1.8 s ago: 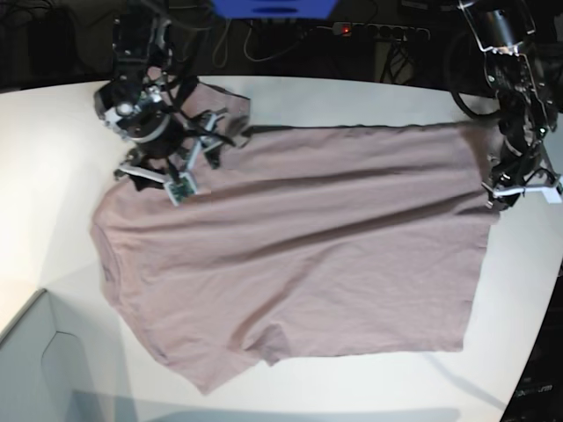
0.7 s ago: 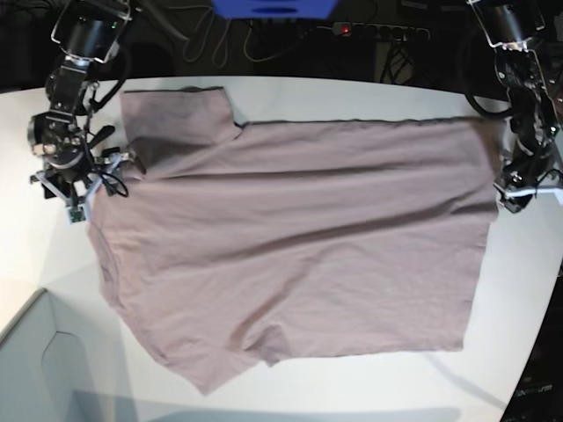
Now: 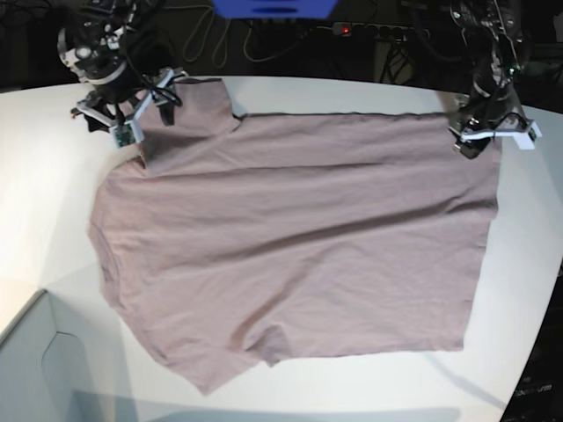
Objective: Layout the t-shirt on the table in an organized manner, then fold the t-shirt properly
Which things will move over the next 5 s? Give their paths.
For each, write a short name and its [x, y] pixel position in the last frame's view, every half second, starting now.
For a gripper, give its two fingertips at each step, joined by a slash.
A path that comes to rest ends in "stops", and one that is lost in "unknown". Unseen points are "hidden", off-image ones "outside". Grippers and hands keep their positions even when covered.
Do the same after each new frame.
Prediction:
mauve t-shirt: [283, 230] [283, 229] [282, 222] [281, 218] [281, 218] [281, 218] [281, 218] [281, 218] [278, 218] [274, 229] [275, 261]
robot's left gripper: [485, 136]/[471, 154] [488, 146]/[475, 164] [493, 151]/[479, 169] [524, 126]/[510, 144] [515, 111]/[506, 125] [495, 127]/[494, 128] [492, 128]/[492, 129] [500, 136]/[499, 137] [507, 142]/[506, 143] [513, 160]/[512, 161] [517, 219]/[516, 220]
robot's right gripper: [167, 123]/[131, 135] [159, 104]/[157, 104] [170, 33]/[169, 33] [126, 70]/[125, 70] [136, 75]/[116, 80] [146, 89]/[116, 96] [160, 88]/[130, 93] [151, 91]/[144, 92] [124, 92]/[123, 92] [118, 127]/[117, 127] [130, 196]/[128, 196]

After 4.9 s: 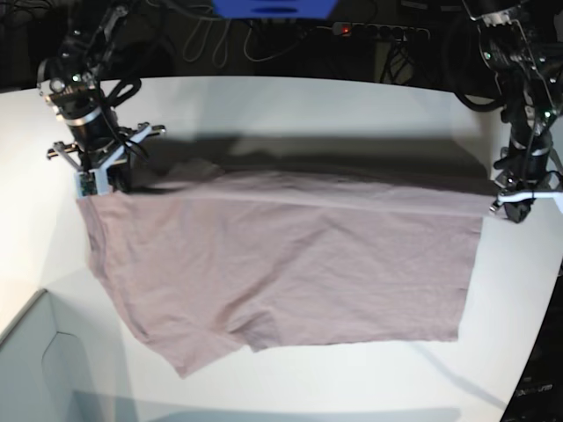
mauve t-shirt: [274, 261] [276, 262] [276, 263] [276, 263] [276, 263] [276, 263] [276, 263] [276, 263] [276, 263] [273, 255] [267, 252]
robot's left gripper: [518, 216]/[517, 217] [514, 224]/[513, 225] [493, 243]/[492, 244] [500, 235]/[480, 259] [493, 189]/[474, 212] [483, 196]/[480, 200] [482, 197]/[481, 198] [485, 196]/[484, 198] [485, 197]/[484, 198] [485, 196]/[484, 197] [495, 237]/[494, 238]
robot's right gripper: [127, 187]/[126, 188] [138, 237]/[137, 237] [141, 250]/[140, 251] [136, 260]/[109, 267] [137, 202]/[110, 210] [118, 188]/[94, 194] [89, 218]/[84, 219] [59, 220]/[55, 220] [104, 191]/[80, 194] [91, 186]/[87, 186] [69, 211]/[66, 213]

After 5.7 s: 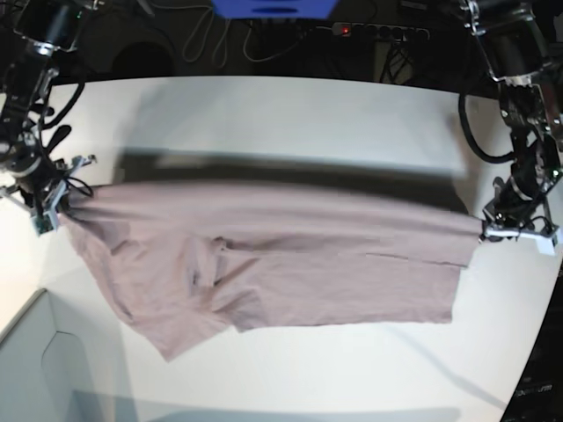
mauve t-shirt: [261, 256] [277, 205] [275, 188] [274, 185] [274, 185] [274, 185] [274, 185] [274, 185] [274, 185] [274, 185] [273, 178]
robot's left gripper: [494, 237]/[493, 238] [500, 151]/[499, 152] [495, 119]/[494, 120] [497, 120]/[496, 122] [523, 113]/[509, 130] [531, 178]/[515, 195] [524, 226]/[506, 241] [515, 232]/[499, 249] [490, 230]/[470, 243] [465, 239]/[464, 240] [470, 237]/[469, 237]
robot's right gripper: [64, 208]/[60, 210] [95, 119]/[92, 120] [83, 106]/[79, 107] [85, 100]/[81, 101] [72, 107]/[48, 111] [90, 230]/[66, 234] [115, 274]/[95, 275] [118, 270]/[99, 270] [133, 250]/[114, 249] [126, 248]/[124, 248] [109, 239]/[108, 239]

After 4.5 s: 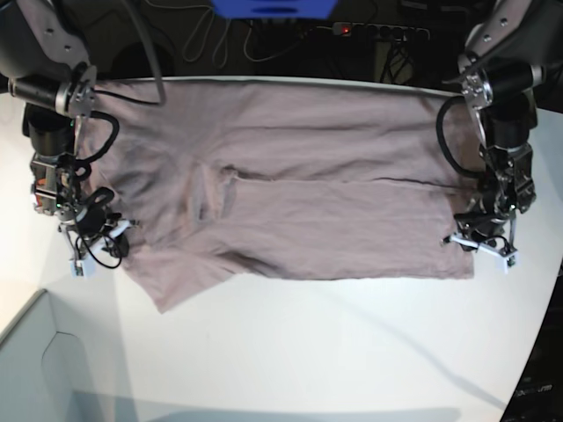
mauve t-shirt: [274, 185] [273, 178] [277, 170] [282, 161] [283, 149] stops
robot's left gripper: [465, 239]/[464, 240] [470, 237]/[469, 237] [468, 241]/[467, 242] [469, 219]/[467, 220] [479, 202]/[478, 203] [483, 181]/[465, 188] [506, 229]/[489, 240] [476, 225]/[459, 236] [472, 225]/[462, 230] [467, 226]/[466, 226] [471, 224]/[470, 224]
robot's right gripper: [126, 248]/[124, 248] [109, 239]/[108, 239] [98, 247]/[96, 247] [102, 192]/[100, 193] [99, 162]/[98, 163] [112, 143]/[102, 144] [109, 152]/[86, 156] [99, 172]/[75, 176] [92, 210]/[66, 214] [89, 255]/[64, 257] [113, 230]/[85, 230]

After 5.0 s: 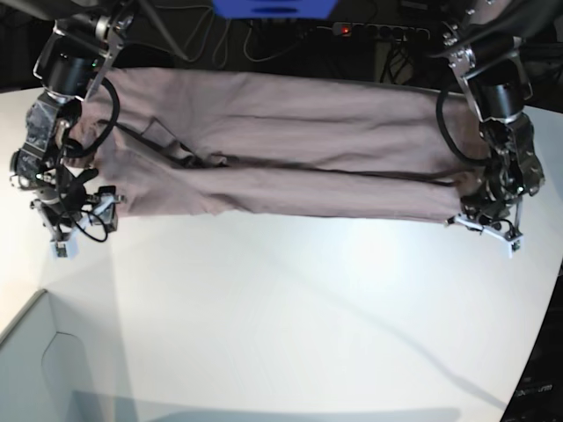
mauve t-shirt: [283, 147] [283, 147] [281, 156] [279, 167] [278, 177] [277, 169] [277, 158] [276, 146] [275, 142] stops
robot's left gripper: [471, 224]/[470, 224] [470, 225]/[470, 225] [471, 225]/[470, 226] [478, 254]/[477, 254] [478, 256]/[477, 256] [491, 268]/[490, 268] [480, 242]/[479, 242] [488, 216]/[487, 217] [485, 201]/[484, 201] stops
robot's right gripper: [113, 230]/[85, 230] [133, 210]/[106, 213] [123, 219]/[121, 219] [117, 276]/[115, 276] [116, 310]/[115, 310] [114, 249]/[112, 249] [100, 243]/[98, 244] [85, 185]/[83, 185] [98, 156]/[97, 157] [113, 132]/[111, 132] [130, 124]/[128, 125]

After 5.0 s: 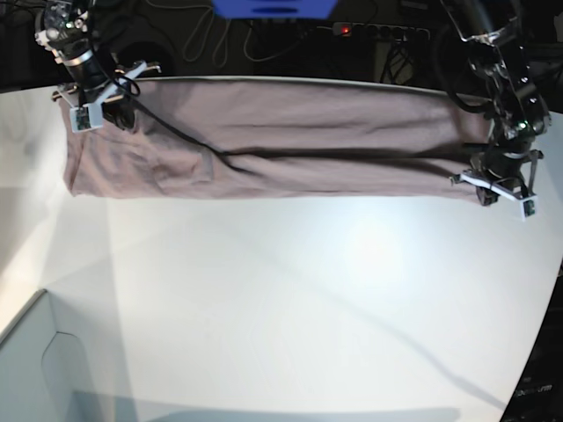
robot's left gripper: [486, 200]/[485, 200] [491, 194]/[491, 194] [506, 240]/[506, 240] [501, 226]/[500, 226] [506, 195]/[506, 195] [500, 185]/[499, 186] stops

